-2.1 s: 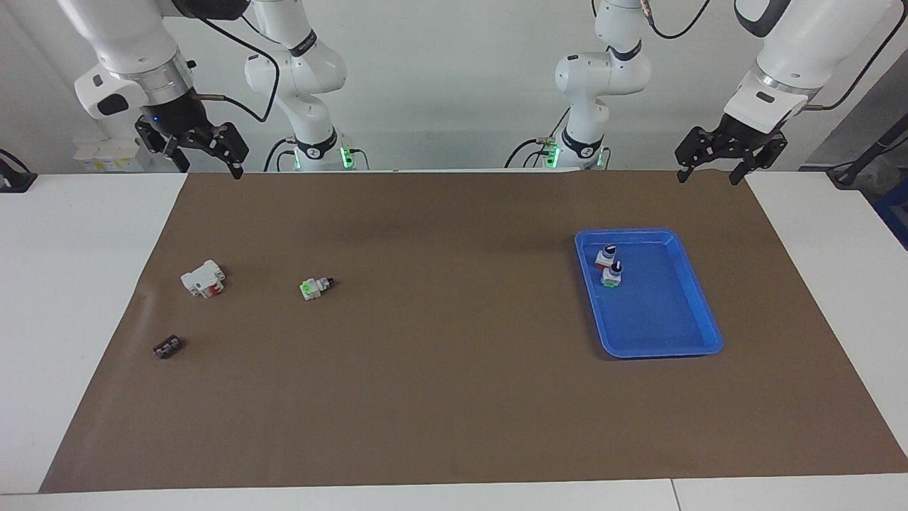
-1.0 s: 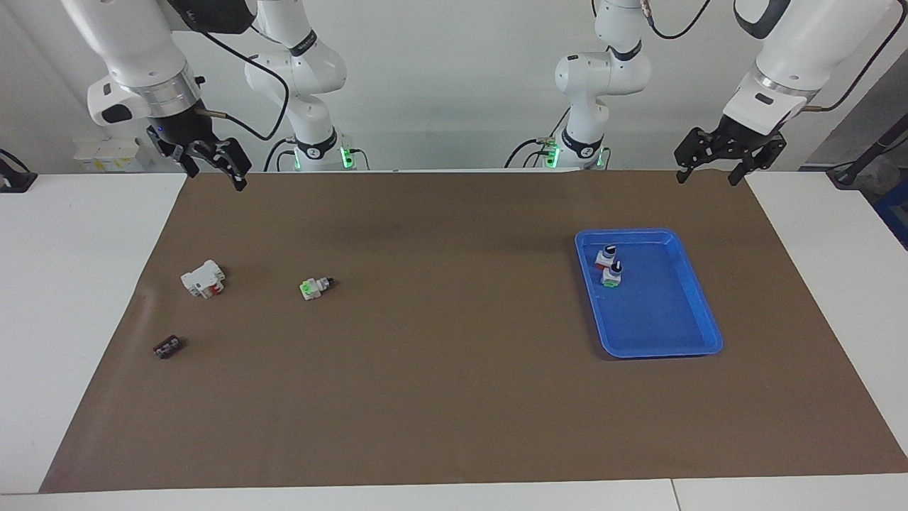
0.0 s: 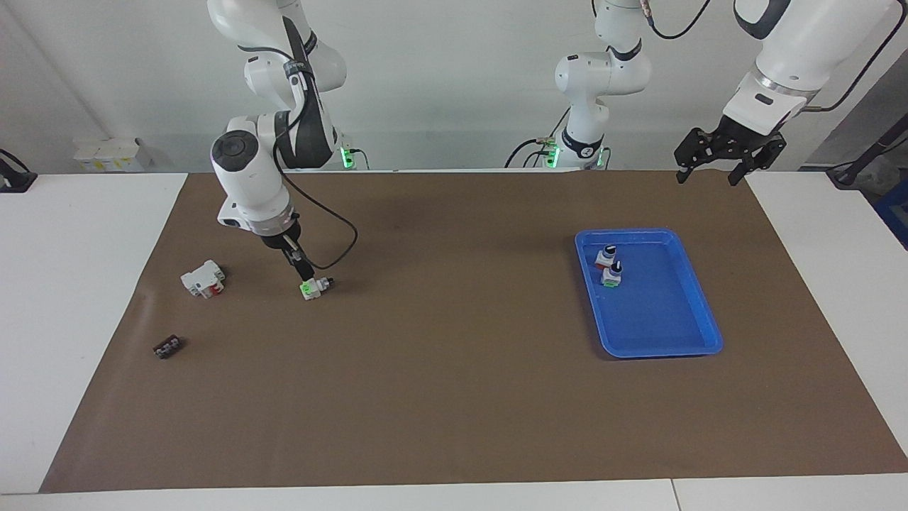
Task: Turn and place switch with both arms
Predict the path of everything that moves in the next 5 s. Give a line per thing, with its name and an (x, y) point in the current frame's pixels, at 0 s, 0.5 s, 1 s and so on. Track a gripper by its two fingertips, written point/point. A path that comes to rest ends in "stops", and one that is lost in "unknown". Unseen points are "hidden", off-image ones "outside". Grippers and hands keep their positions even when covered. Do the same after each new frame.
small white and green switch with black knob: (315, 288) (316, 288) (316, 288) (329, 279) (361, 256) (434, 209) (481, 184) (502, 182) stops
robot's left gripper: (683, 179)/(732, 181) (683, 179)/(731, 181) (681, 179)/(730, 182) (680, 179)/(729, 182) (667, 176)/(717, 180) (618, 170)/(660, 175) (591, 167)/(618, 164) (557, 162)/(585, 167) (534, 153)/(560, 168) (526, 164)/(544, 179) (519, 172)/(535, 188)
robot's right gripper: (293, 256)/(311, 283) (303, 270)/(318, 297) (307, 279)/(319, 303) (320, 282)/(325, 295) (361, 256)/(364, 271) (437, 208)/(439, 225) (486, 184)/(487, 202) (502, 183)/(503, 201) stops

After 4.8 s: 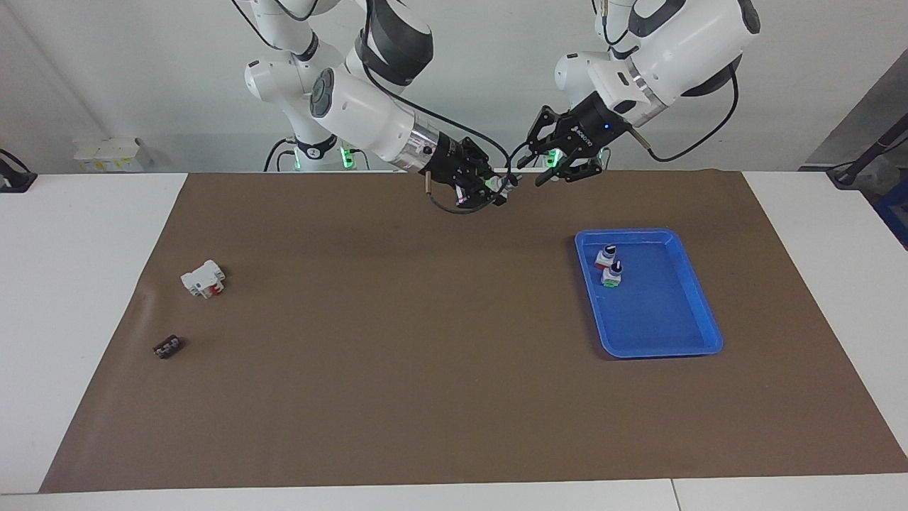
robot's left gripper: (520, 166)/(537, 181) (517, 177)/(533, 192) (514, 177)/(524, 188) (507, 171)/(518, 183) (512, 176)/(517, 180) (511, 175)/(515, 178) (509, 173)/(513, 175) (505, 178)/(506, 177) (504, 187)/(503, 183) stops

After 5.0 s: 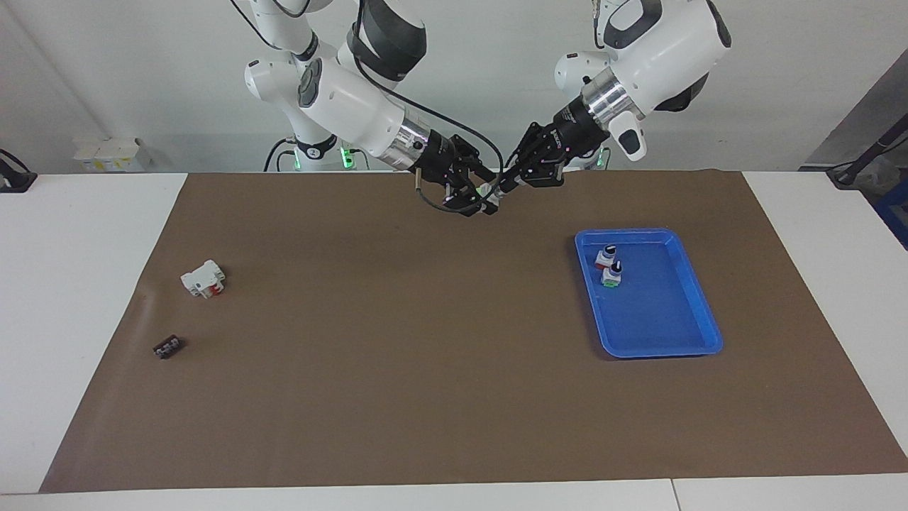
small white and green switch with black knob: (491, 190) (501, 202) (530, 215) (570, 225) (627, 253) (642, 284) (635, 292) (628, 296) (620, 294) stops
robot's left gripper: (505, 186)/(504, 182) (504, 182)/(503, 178) (538, 209)/(538, 205) (602, 220)/(603, 216) (644, 240)/(645, 237) (647, 274)/(650, 272) (640, 279)/(645, 279) (632, 285)/(636, 286) (627, 285)/(631, 285) (609, 278)/(636, 281) (622, 254)/(665, 260)
robot's right gripper: (494, 181)/(495, 210) (482, 168)/(490, 204) (451, 157)/(462, 189) (393, 169)/(420, 182) (297, 191)/(341, 197) (206, 188)/(254, 192) (177, 192)/(227, 199) (182, 192)/(232, 199) stops

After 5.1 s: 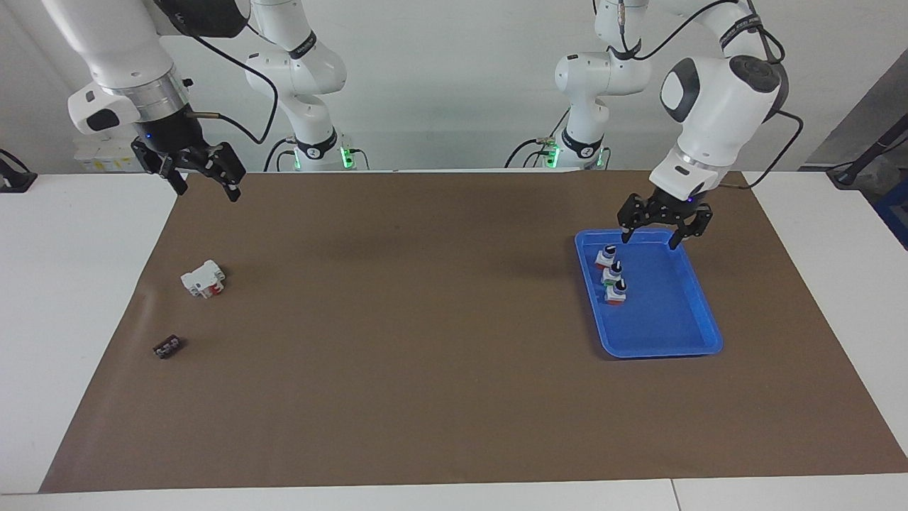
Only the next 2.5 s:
robot's left gripper: (627, 240)/(671, 246) (663, 188)/(715, 193) (692, 177)/(743, 179) (691, 175)/(741, 177) stops

